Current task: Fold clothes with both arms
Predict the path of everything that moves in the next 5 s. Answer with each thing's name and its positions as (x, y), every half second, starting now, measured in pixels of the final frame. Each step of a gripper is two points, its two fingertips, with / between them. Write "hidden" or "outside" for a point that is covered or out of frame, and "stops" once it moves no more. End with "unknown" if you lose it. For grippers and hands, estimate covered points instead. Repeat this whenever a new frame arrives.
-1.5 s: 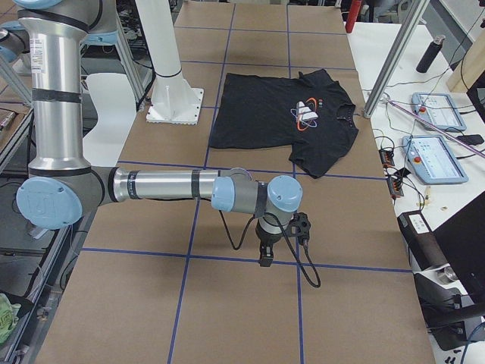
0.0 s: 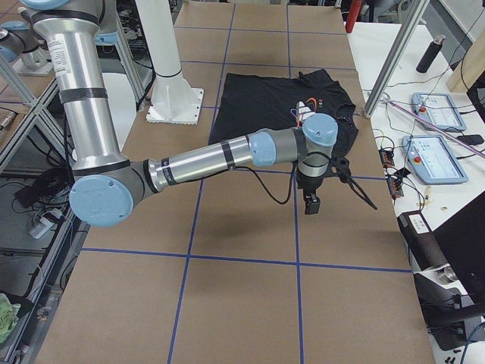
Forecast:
robot's left gripper: outside outside outside/(305, 4) (310, 7)/(307, 13) stops
robot's right gripper: (301, 189)/(308, 212) (311, 170)/(318, 190) (321, 163)/(329, 181) (320, 149)/(326, 166) (318, 156)/(324, 173) (317, 161)/(322, 177) (315, 167)/(320, 180) (315, 167)/(319, 180) (314, 170)/(317, 179) (315, 175)/(315, 176) (323, 158)/(323, 159)

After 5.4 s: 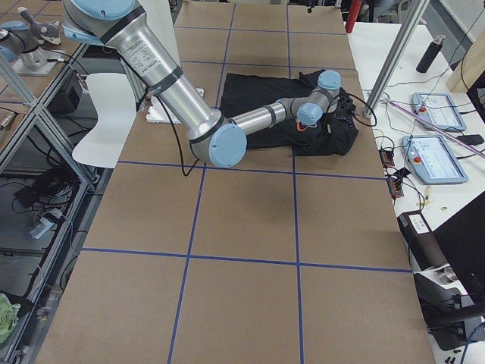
robot's left gripper: (313, 8)/(310, 13) (312, 8)/(309, 13) (312, 8)/(309, 13) (314, 9)/(311, 14) (319, 27)/(318, 31) (325, 49)/(325, 54) (323, 59)/(323, 65) (323, 63)/(323, 68) (322, 66)/(322, 71) stops
robot's right gripper: (324, 133)/(324, 133) (320, 119)/(320, 119) (321, 120)/(321, 120) (322, 106)/(325, 114) (328, 92)/(331, 107) stops

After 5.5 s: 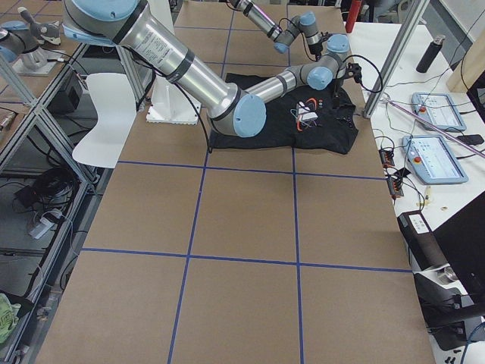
robot's left gripper: (322, 69)/(323, 73) (323, 70)/(323, 73) (323, 71)/(323, 72) (326, 70)/(326, 70) (322, 74)/(322, 74) (318, 88)/(318, 88) (321, 92)/(322, 92) (323, 92)/(323, 92) (324, 92)/(324, 92) (324, 92)/(324, 92) (321, 87)/(325, 89)
robot's right gripper: (331, 93)/(334, 108) (331, 93)/(334, 108) (331, 94)/(334, 108) (331, 94)/(334, 108) (331, 95)/(334, 110) (332, 99)/(336, 114) stops

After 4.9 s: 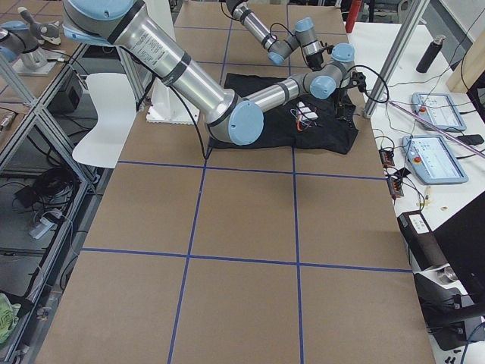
robot's left gripper: (323, 89)/(325, 91) (313, 82)/(316, 82) (296, 67)/(299, 66) (278, 51)/(280, 50) (270, 46)/(272, 45) (270, 46)/(271, 45) (264, 51)/(265, 50) stops
robot's right gripper: (333, 102)/(337, 117) (324, 100)/(327, 116) (308, 108)/(308, 125) (290, 110)/(286, 128) (263, 117)/(260, 134) (240, 124)/(237, 141) (227, 130)/(224, 146) (218, 133)/(215, 148) (213, 137)/(210, 149) (211, 139)/(208, 149) (210, 140)/(208, 149)

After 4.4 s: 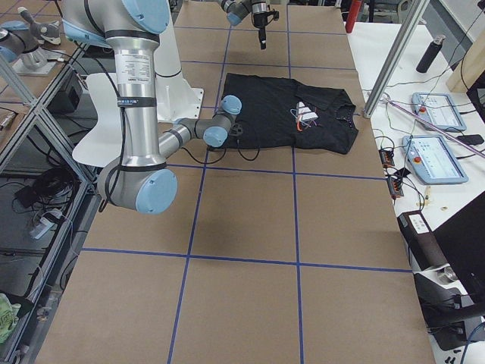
robot's left gripper: (263, 50)/(264, 49) (263, 50)/(264, 49) (263, 50)/(264, 49) (264, 50)/(265, 49) (264, 50)/(265, 49) (257, 55)/(258, 56) (242, 67)/(242, 68) (232, 71)/(233, 72) stops
robot's right gripper: (211, 139)/(209, 149) (210, 140)/(208, 149) (210, 144)/(210, 146) (212, 144)/(212, 144) (214, 140)/(214, 140) (217, 135)/(217, 135) (220, 130)/(220, 130) stops

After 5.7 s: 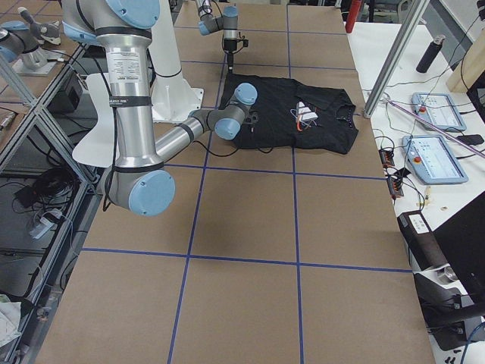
black printed T-shirt: (283, 115) (283, 115) (283, 115) (283, 115) (283, 115) (283, 115) (282, 115) (277, 111) (268, 109) (258, 107) (248, 105)
robot's left gripper: (230, 72)/(230, 74) (230, 73)/(230, 74) (229, 73)/(230, 75) (229, 73)/(230, 75) (229, 74)/(230, 76) (229, 75)/(229, 76) (229, 76)/(229, 76) (222, 66)/(222, 66) (216, 60)/(216, 60) (208, 53)/(208, 53) (202, 47)/(202, 46)
robot's right gripper: (223, 129)/(223, 129) (223, 129)/(223, 129) (223, 129)/(223, 129) (223, 129)/(223, 129) (223, 129)/(223, 129) (223, 129)/(223, 129) (224, 129)/(224, 129) (222, 124)/(222, 124) (207, 117)/(207, 117) (197, 118)/(197, 118) (192, 117)/(192, 117)

